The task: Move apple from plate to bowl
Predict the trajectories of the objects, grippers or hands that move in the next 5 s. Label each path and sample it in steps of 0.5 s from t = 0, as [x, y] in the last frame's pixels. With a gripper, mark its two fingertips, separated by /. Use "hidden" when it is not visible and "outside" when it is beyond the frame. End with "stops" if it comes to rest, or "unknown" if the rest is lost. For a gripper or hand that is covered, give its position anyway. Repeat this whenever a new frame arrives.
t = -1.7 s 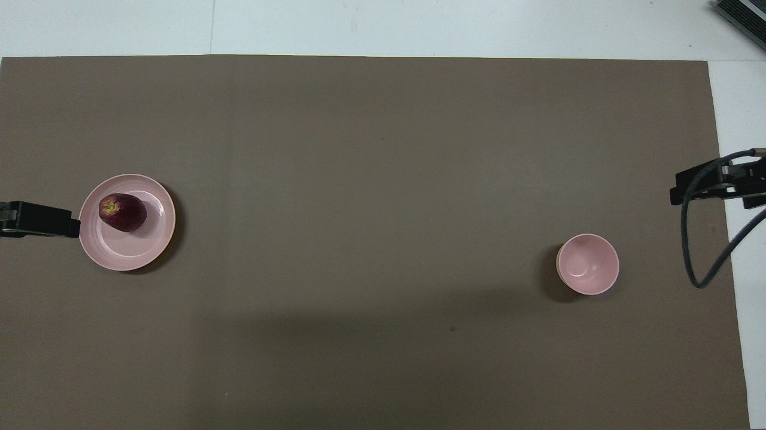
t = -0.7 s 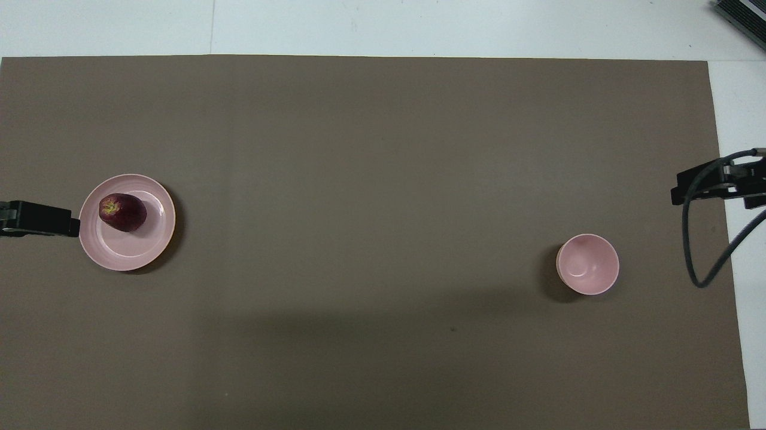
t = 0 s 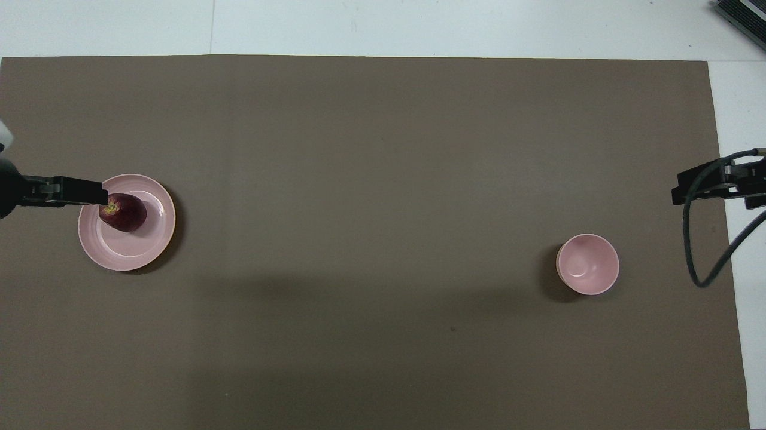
dark red apple: [122, 211] [122, 211] [122, 211] [122, 211] [123, 210] [125, 197] [146, 149] [210, 141] [276, 167] [326, 187] [350, 194]
robot's left gripper: [102, 195]/[39, 197] [101, 177]/[46, 184] [131, 185]/[87, 193] [140, 202]/[97, 209] [147, 211]/[106, 218] [135, 197]/[103, 202] [161, 144]/[137, 157] [222, 131]/[202, 149] [289, 165]/[270, 183] [348, 183]/[327, 200] [366, 187]/[344, 203]
robot's right gripper: [746, 200]/[678, 197] [731, 194]/[664, 192] [718, 202]/[653, 200] [700, 205]/[637, 203] [666, 202]/[609, 200] [624, 208]/[572, 200] [523, 215]/[485, 184] [446, 209]/[426, 161] [408, 208]/[398, 154] [381, 210]/[372, 157] [372, 221]/[361, 168]

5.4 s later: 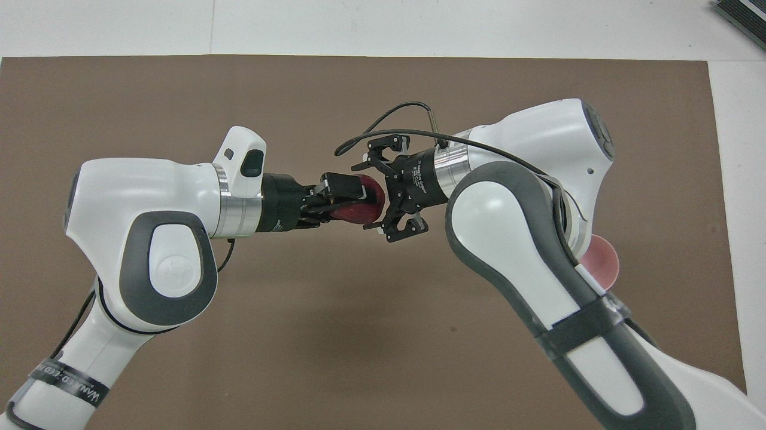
dark red apple: [357, 199] [356, 198] [367, 192] [414, 195] [491, 203] [568, 227] [596, 252] [590, 263] stops
robot's left gripper: [373, 194]/[351, 210] [371, 192]/[349, 208] [368, 185]/[335, 211] [304, 194]/[261, 214] [227, 187]/[172, 195] [150, 203]/[88, 197] [81, 206]/[4, 203] [78, 208]/[5, 209] [50, 212]/outside [89, 220]/[18, 221] [82, 215]/[9, 215]
robot's right gripper: [367, 225]/[356, 171] [362, 222]/[353, 179] [370, 216]/[361, 175] [424, 213]/[406, 175] [506, 209]/[477, 181] [607, 222]/[570, 207] [617, 246]/[583, 236] [607, 258]/[572, 247] [645, 234]/[595, 225] [704, 210]/[642, 202] [760, 216]/[688, 205]

